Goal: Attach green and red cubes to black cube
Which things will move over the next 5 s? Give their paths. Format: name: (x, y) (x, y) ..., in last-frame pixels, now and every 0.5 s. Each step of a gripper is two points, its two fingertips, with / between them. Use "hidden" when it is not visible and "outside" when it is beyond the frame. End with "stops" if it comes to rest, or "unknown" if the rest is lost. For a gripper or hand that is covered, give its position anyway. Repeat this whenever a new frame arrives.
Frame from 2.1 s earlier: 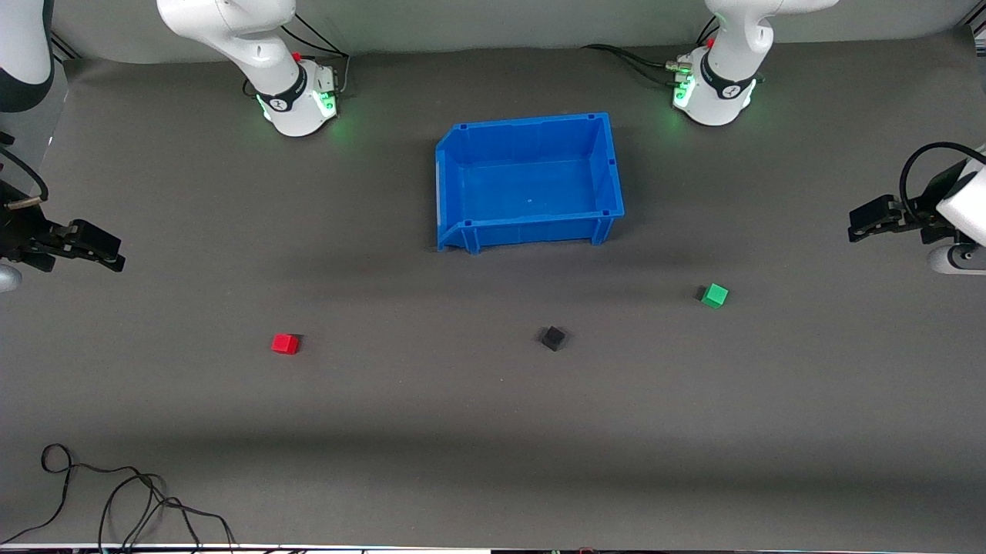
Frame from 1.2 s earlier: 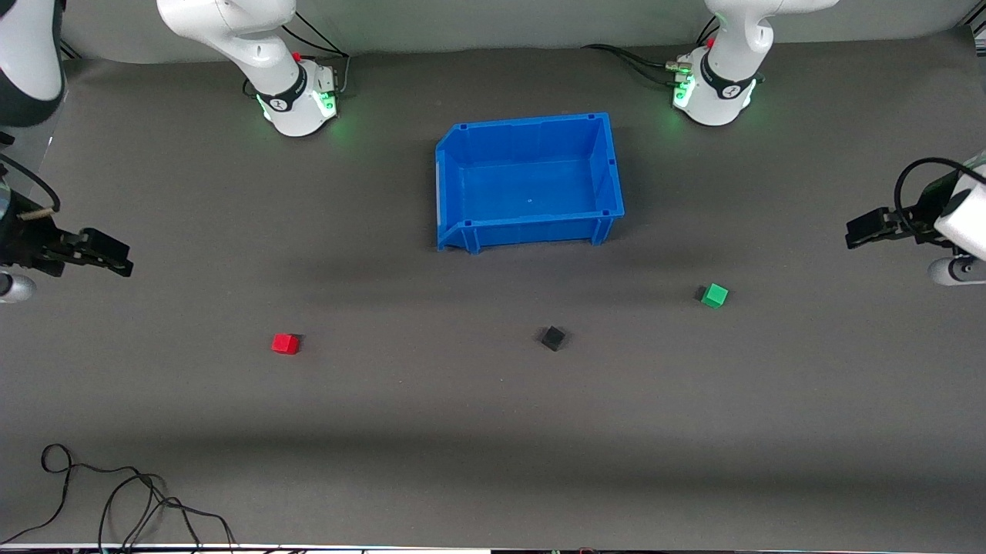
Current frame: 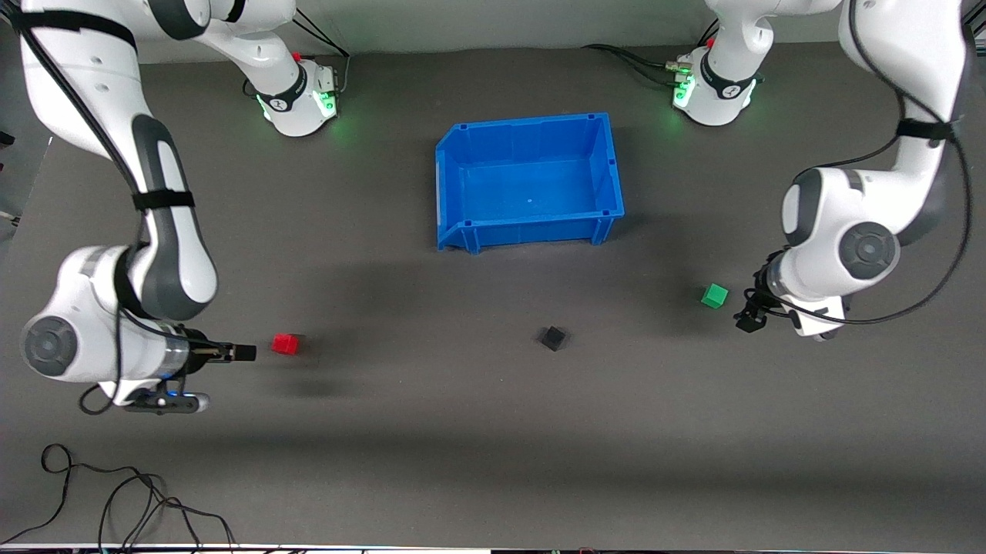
red cube: (285, 343) (285, 343) (285, 343) (285, 343) (285, 343) (285, 343) (301, 350) (350, 362) (419, 363) (469, 355) (491, 344)
green cube: (715, 294) (714, 294) (713, 296) (708, 303) (697, 319) (686, 335) (628, 346) (597, 345) (577, 348) (565, 350) (556, 348)
robot's left gripper: (742, 315)/(760, 277) (727, 308)/(739, 272) (717, 316)/(725, 283) (713, 310)/(717, 295) (721, 317)/(725, 302) (687, 346)/(687, 328) (632, 353)/(632, 335) (600, 345)/(599, 327) (588, 351)/(586, 334) (572, 354)/(570, 338) (562, 351)/(561, 334)
robot's right gripper: (209, 353)/(253, 354) (247, 356)/(285, 360) (263, 357)/(299, 361) (270, 351)/(306, 356) (271, 353)/(301, 357) (278, 352)/(294, 354) (288, 354)/(301, 361) (342, 364)/(349, 378) (421, 360)/(422, 377) (466, 350)/(466, 368) (487, 338)/(487, 355)

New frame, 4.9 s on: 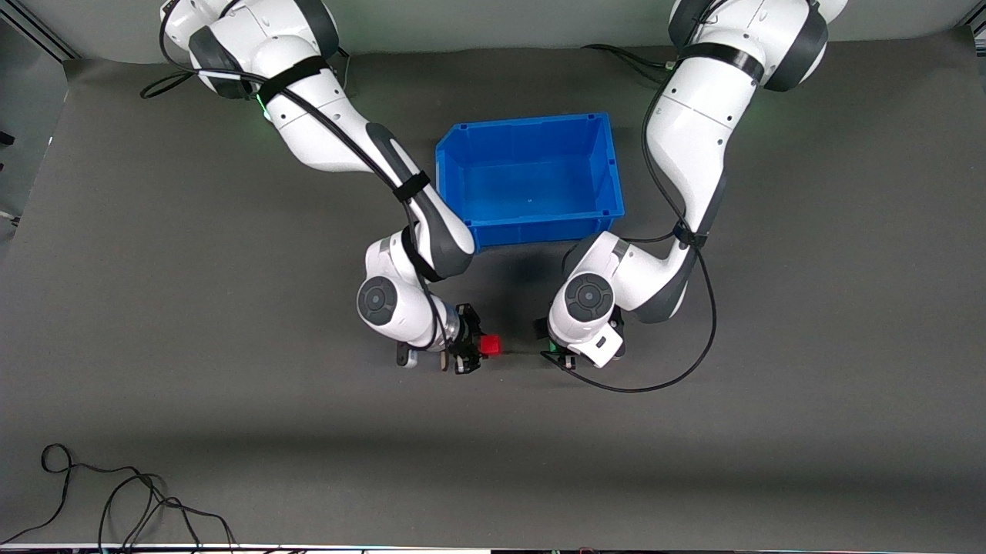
red cube: (490, 345) (499, 342) (500, 348) (498, 349) (508, 352) (515, 349) stops
black cube: (544, 329) (542, 334) (548, 345) (544, 348) (533, 349) (534, 348) (538, 349) (539, 346) (539, 347) (538, 352) (534, 354)
robot's left gripper: (563, 351)/(562, 334) (563, 357)/(559, 340) (573, 367)/(566, 350) (570, 366)/(563, 350) (561, 367)/(553, 352) (560, 367)/(552, 351) (568, 361)/(560, 345) (567, 359)/(561, 343) (566, 366)/(559, 350) stops
robot's right gripper: (484, 339)/(484, 356) (494, 337)/(494, 354) (495, 342)/(495, 359) (493, 344)/(494, 361) (504, 346)/(505, 363) (509, 343)/(510, 359) (511, 356)/(511, 372) (512, 361)/(512, 377) (513, 361)/(512, 377) (511, 352)/(512, 368) (510, 352)/(511, 369)

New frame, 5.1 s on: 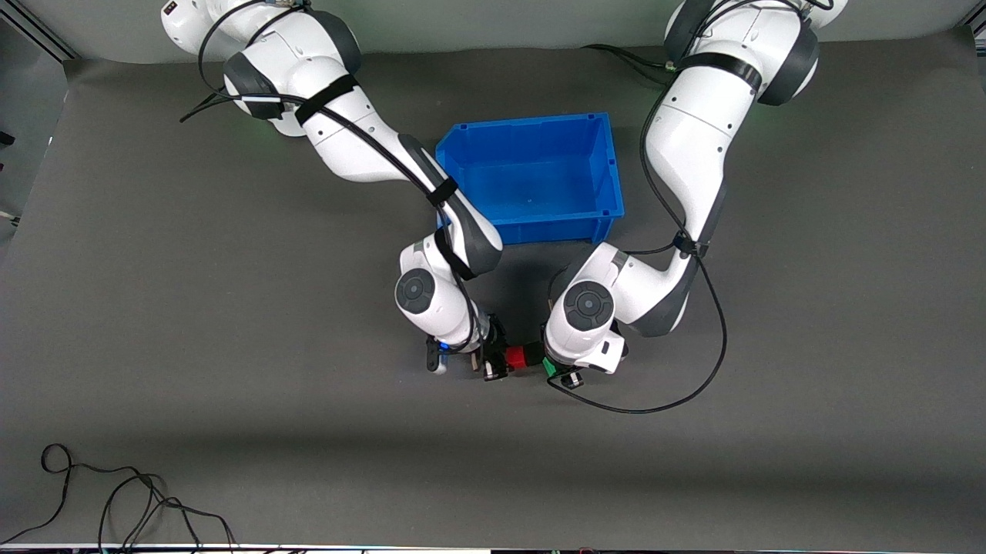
red cube: (515, 357) (505, 365) (507, 363) (508, 362) (510, 362) (512, 372) stops
robot's left gripper: (562, 372)/(555, 356) (562, 372)/(555, 356) (552, 367)/(545, 351) (554, 369)/(545, 347) (577, 376)/(568, 336) (629, 366)/(638, 320) (691, 348)/(717, 306) (750, 308)/(802, 285) (810, 287)/(870, 278) (843, 253)/(908, 251) (852, 244)/(918, 243)
robot's right gripper: (509, 353)/(510, 370) (500, 361)/(500, 377) (501, 360)/(501, 377) (503, 359)/(503, 376) (504, 358)/(505, 375) (506, 363)/(506, 381) (487, 332)/(498, 375) (311, 277)/(342, 318) (127, 246)/(174, 267) (105, 251)/(161, 260) (86, 255)/(141, 262)

